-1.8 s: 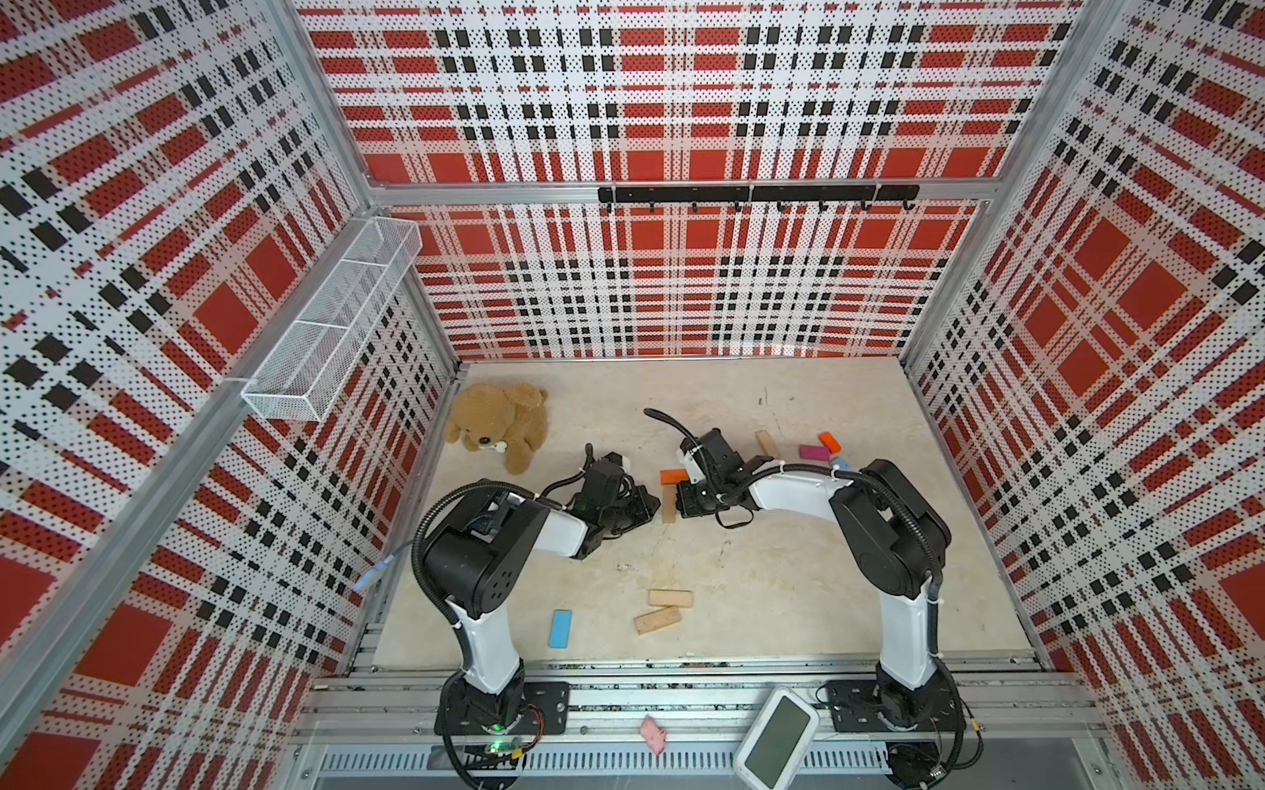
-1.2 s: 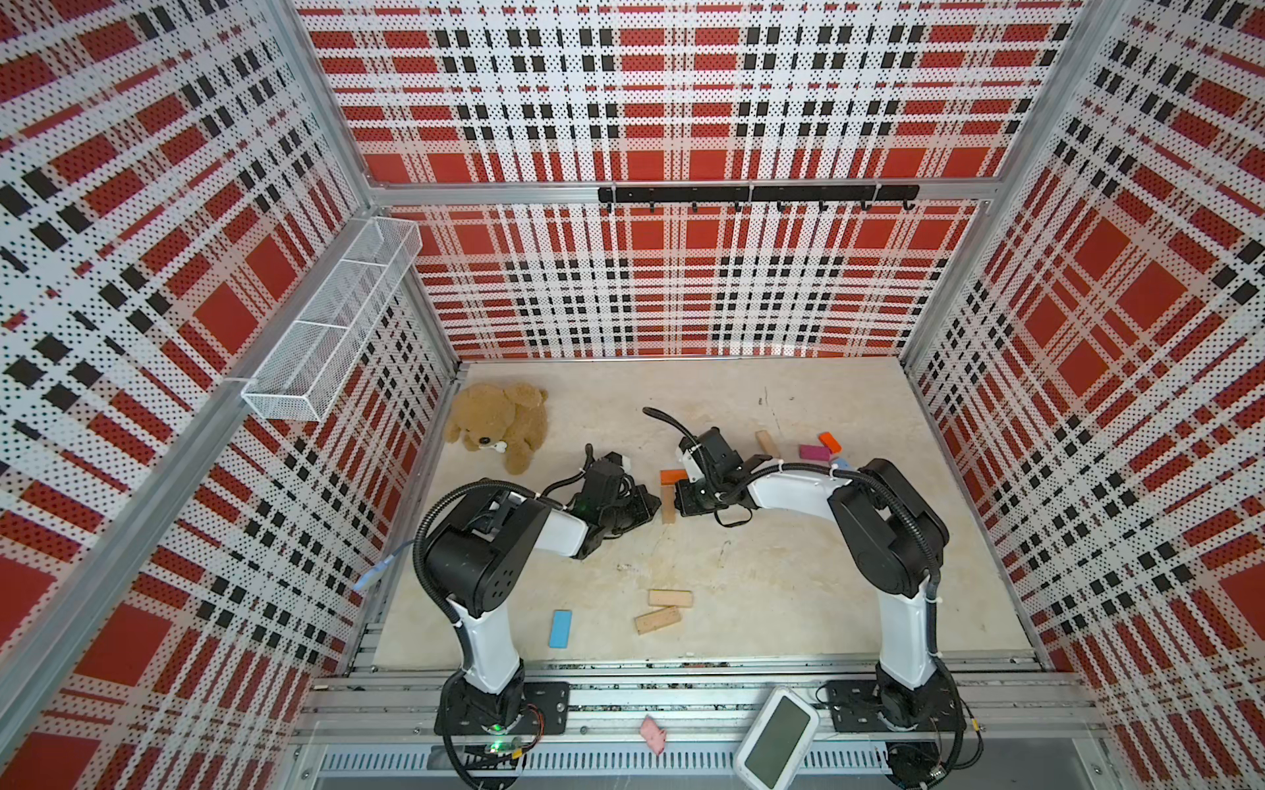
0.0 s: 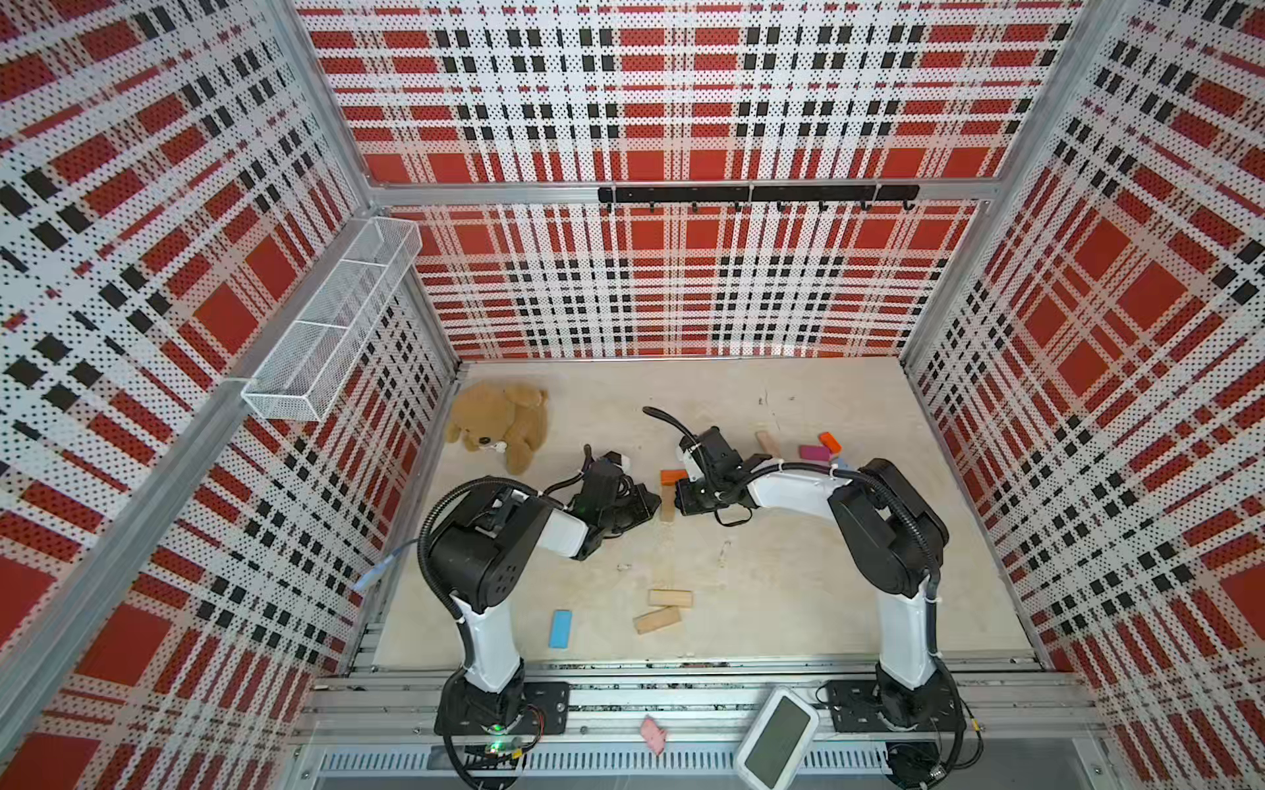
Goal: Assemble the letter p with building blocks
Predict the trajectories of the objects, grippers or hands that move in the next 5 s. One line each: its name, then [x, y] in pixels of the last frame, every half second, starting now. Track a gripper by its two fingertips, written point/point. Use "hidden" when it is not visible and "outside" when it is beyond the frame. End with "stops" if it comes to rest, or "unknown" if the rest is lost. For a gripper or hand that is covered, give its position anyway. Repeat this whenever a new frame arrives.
robot's left gripper: [655, 502]/[659, 501] [652, 507]/[655, 505] [654, 508]/[657, 507] [655, 516]/[658, 515] [658, 520]/[661, 519] [656, 520]/[659, 518] [648, 534]/[654, 533] [571, 549]/[609, 543] [559, 541]/[608, 526] stops
robot's right gripper: [675, 504]/[681, 503] [675, 504]/[681, 503] [675, 504]/[681, 503] [675, 504]/[681, 503] [674, 503]/[681, 502] [675, 503]/[681, 502] [670, 499]/[679, 497] [666, 529]/[673, 527] stops

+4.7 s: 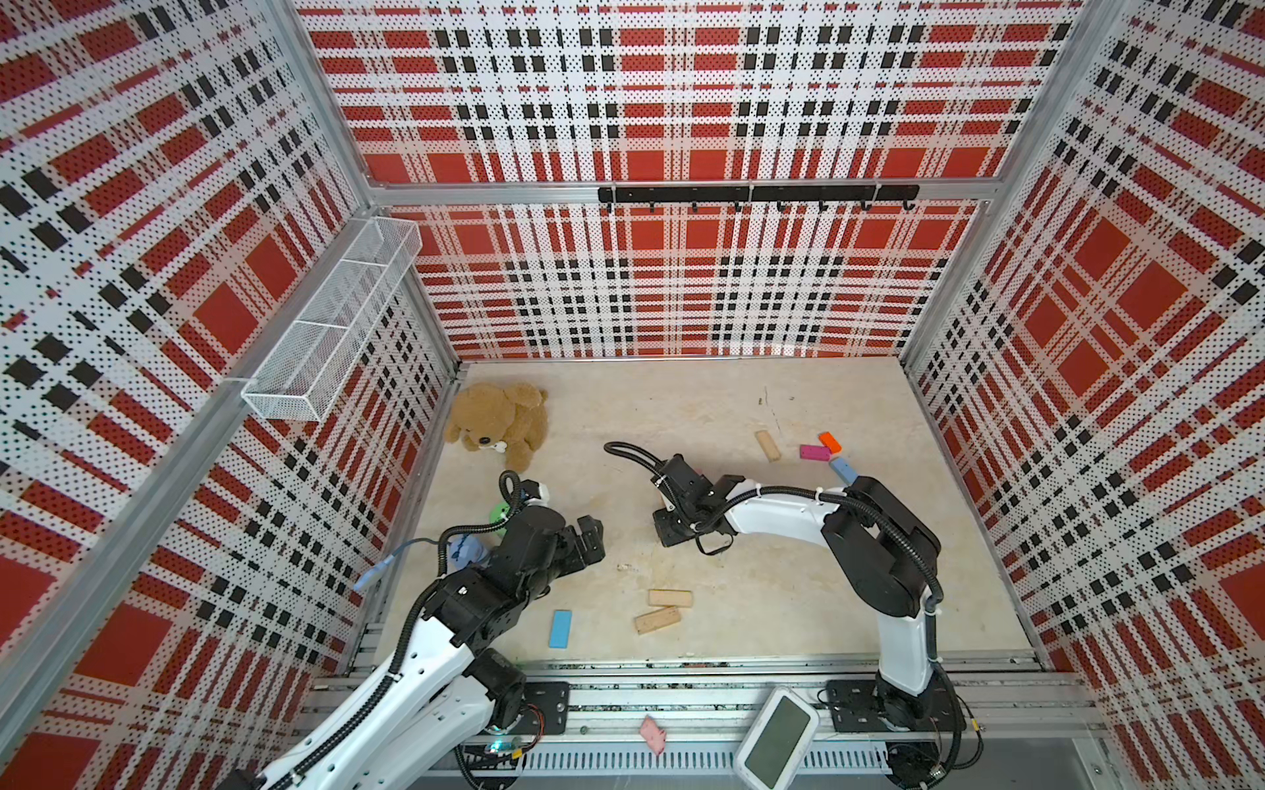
robot's left gripper: [551, 542]/[600, 525] [552, 543]/[601, 527] [553, 543]/[602, 527] [554, 544]/[603, 527] [539, 577]/[588, 555] [534, 605]/[586, 585] [550, 618]/[603, 603] [577, 619]/[629, 609] [533, 550]/[571, 515] [524, 522]/[552, 479] [508, 515]/[532, 470]
robot's right gripper: [663, 529]/[670, 527] [665, 526]/[672, 524] [664, 525]/[672, 522] [663, 523]/[671, 520] [656, 512]/[682, 503] [668, 508]/[707, 495] [670, 509]/[712, 494] [671, 512]/[714, 496] [655, 534]/[691, 514] [611, 608]/[643, 579] [579, 636]/[610, 600]

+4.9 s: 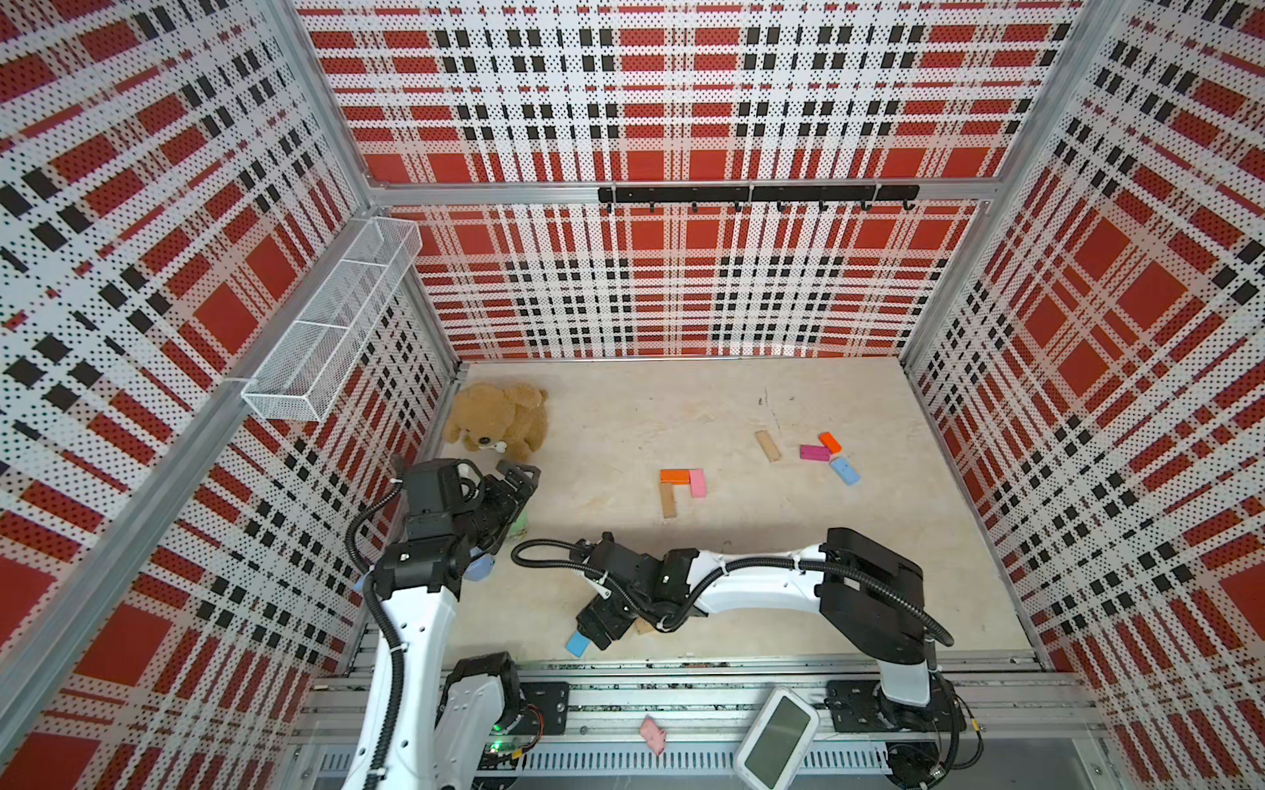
light blue block: [583, 636] hidden hidden hidden hidden hidden hidden hidden hidden hidden [700, 506]
robot's left gripper: [513, 514]/[538, 470] [507, 514]/[530, 470] [498, 514]/[518, 469] [499, 514]/[519, 468] [499, 513]/[519, 468] [507, 509]/[527, 467] [539, 509]/[569, 481] [600, 555]/[648, 554] [621, 553]/[672, 561] stops
robot's right gripper: [579, 631]/[611, 595] [570, 650]/[601, 610] [571, 648]/[600, 608] [570, 654]/[600, 611] [574, 648]/[600, 610] [595, 618]/[615, 592] [638, 538]/[664, 521] [687, 509]/[714, 501] [691, 508]/[717, 503] [685, 506]/[718, 500] [704, 487]/[719, 486]

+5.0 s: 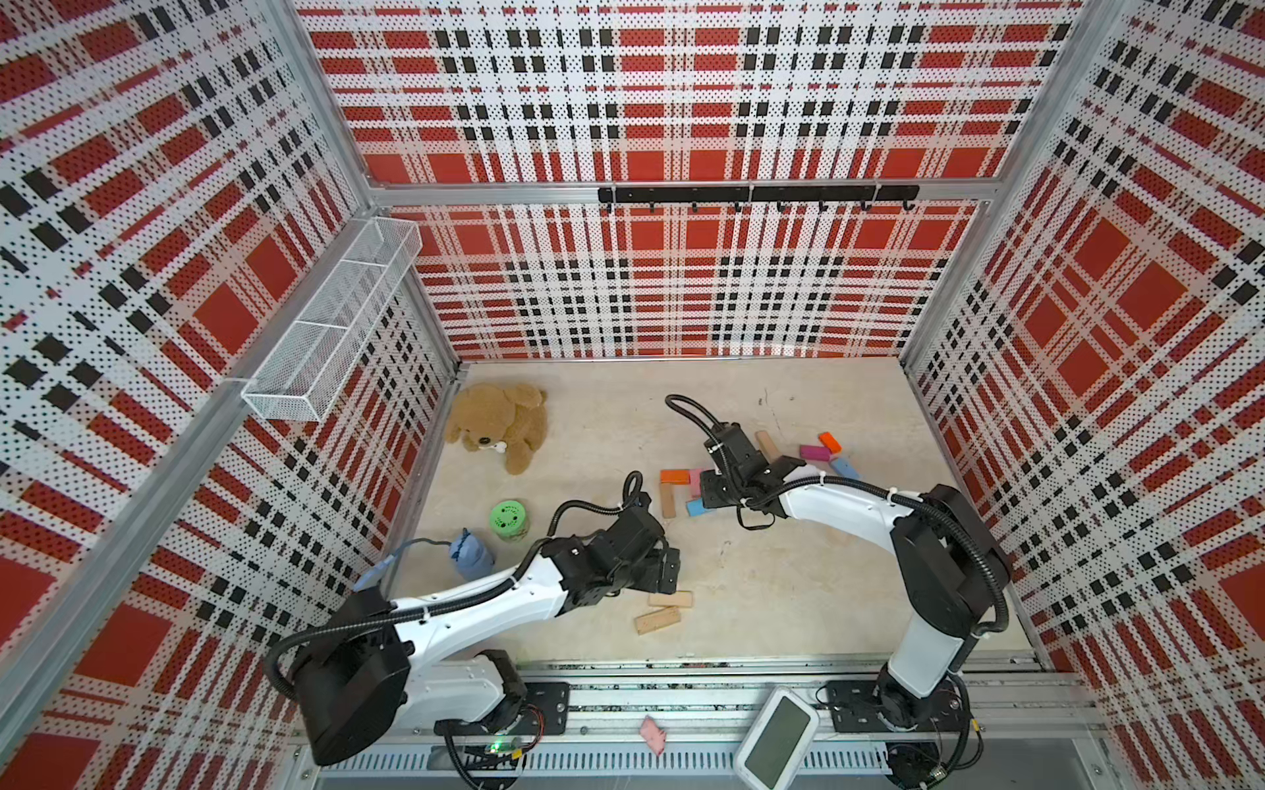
robot's left gripper: [628, 558]/[678, 565] [669, 556]/[695, 558] [700, 528]/[707, 527] [692, 525]/[697, 524] [691, 520]/[695, 519] stops

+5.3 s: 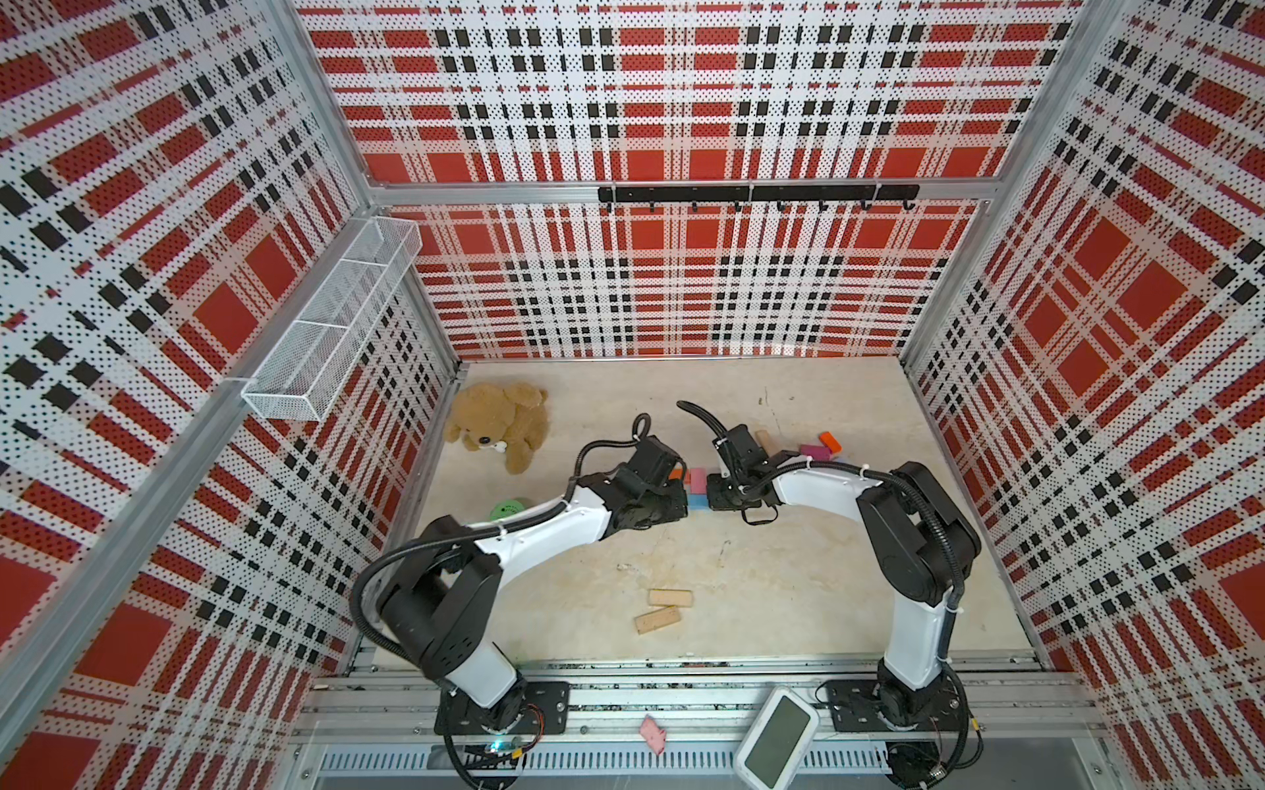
robot's left gripper: [675, 504]/[681, 503] [635, 504]/[644, 500] [636, 510]/[646, 506] [644, 505]/[654, 501] [653, 494]/[662, 491] [653, 495]/[662, 491] [651, 500]/[660, 497] stops
robot's right gripper: [712, 498]/[720, 498] [715, 494]/[725, 494] [714, 496]/[728, 496] [708, 495]/[734, 495] [706, 495]/[734, 495] [696, 497]/[727, 497] [692, 505]/[722, 507] [688, 505]/[717, 507] stops

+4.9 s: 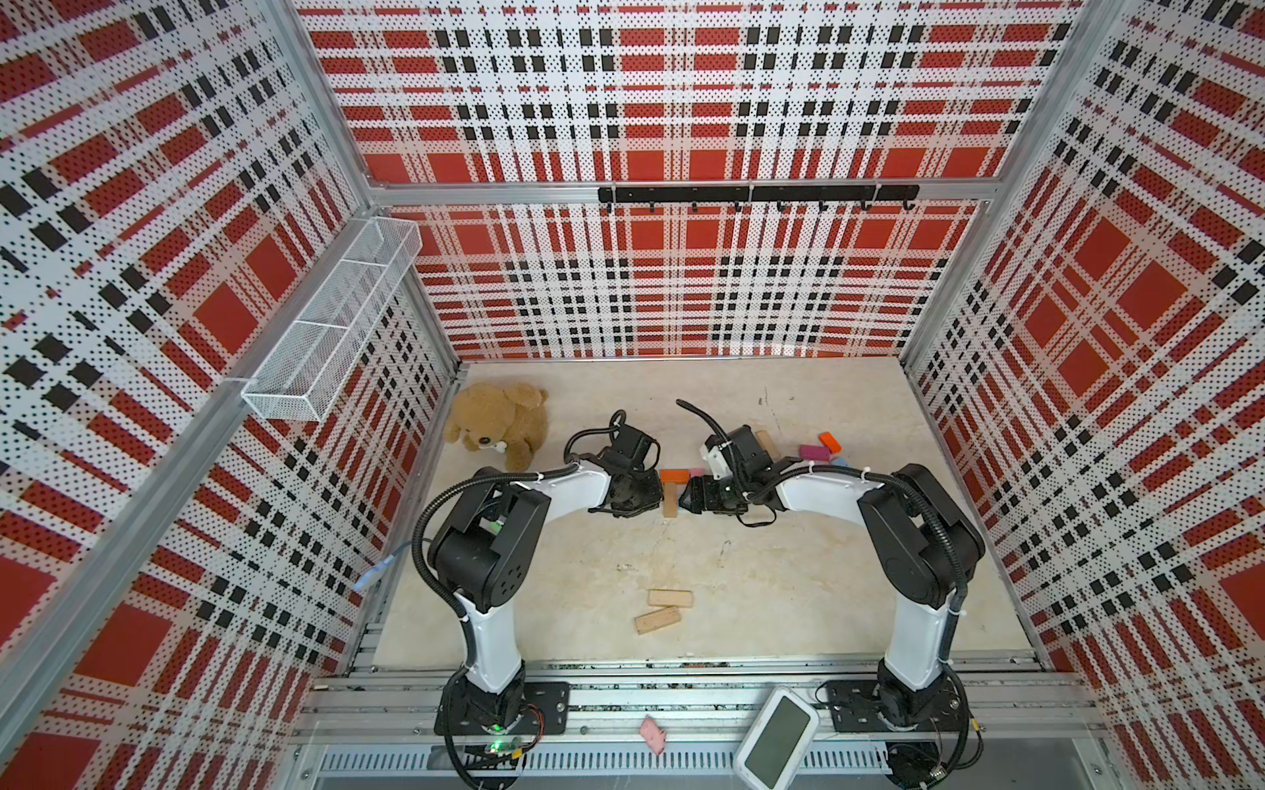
robot's left gripper: [650, 505]/[659, 501] [650, 505]/[659, 501] [650, 505]/[659, 501] [650, 505]/[659, 501] [649, 504]/[658, 500] [623, 493]/[643, 485] [603, 503]/[646, 484] stops
robot's right gripper: [679, 503]/[707, 505] [679, 504]/[706, 505] [677, 504]/[704, 505] [676, 502]/[702, 504] [675, 501]/[704, 502] [689, 489]/[727, 493] [679, 474]/[715, 479] [674, 474]/[708, 480] stops

